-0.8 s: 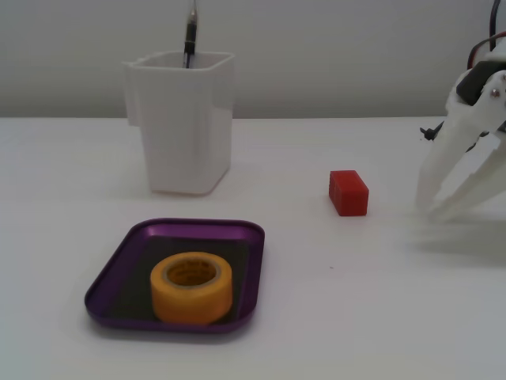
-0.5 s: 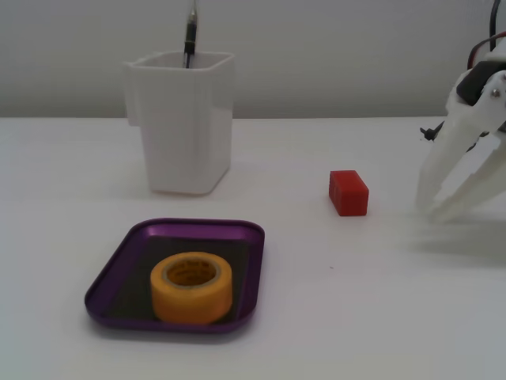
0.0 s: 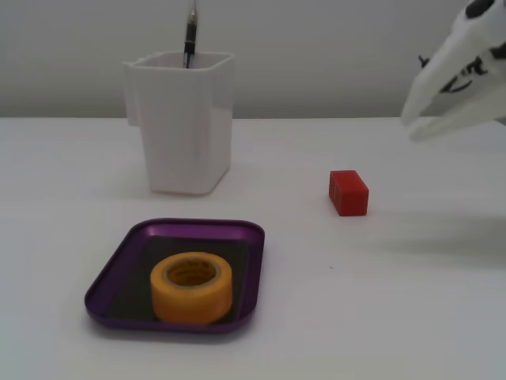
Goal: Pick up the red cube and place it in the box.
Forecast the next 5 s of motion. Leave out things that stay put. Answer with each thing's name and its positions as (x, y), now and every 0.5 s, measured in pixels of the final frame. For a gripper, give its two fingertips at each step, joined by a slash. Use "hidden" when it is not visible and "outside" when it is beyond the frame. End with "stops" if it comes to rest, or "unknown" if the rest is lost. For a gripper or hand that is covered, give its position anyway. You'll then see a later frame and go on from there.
red block: (349, 192) (349, 192) (349, 192) (351, 192) (356, 172) (353, 94) (293, 153) (248, 219) (234, 237) (222, 251) (222, 251)
yellow tape roll: (191, 287) (191, 287) (191, 287) (191, 287) (191, 287) (191, 287) (191, 287) (189, 288) (184, 289) stops
gripper: (419, 131)/(418, 130) (386, 143)/(349, 129) (376, 191)/(320, 186) (364, 213)/(312, 210) (361, 201)/(351, 201) (370, 76)/(360, 68) (295, 206)/(284, 201) (233, 248)/(222, 243) (232, 266)/(221, 262) (243, 238)/(189, 223) outside

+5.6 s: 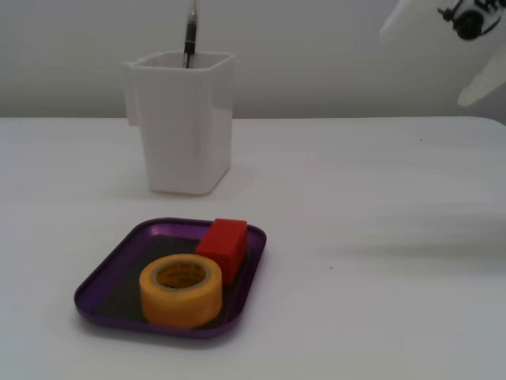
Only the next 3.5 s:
gripper: (461, 106)/(407, 71) (462, 217)/(413, 186) (467, 220)/(465, 219) (472, 249)/(471, 249) stops

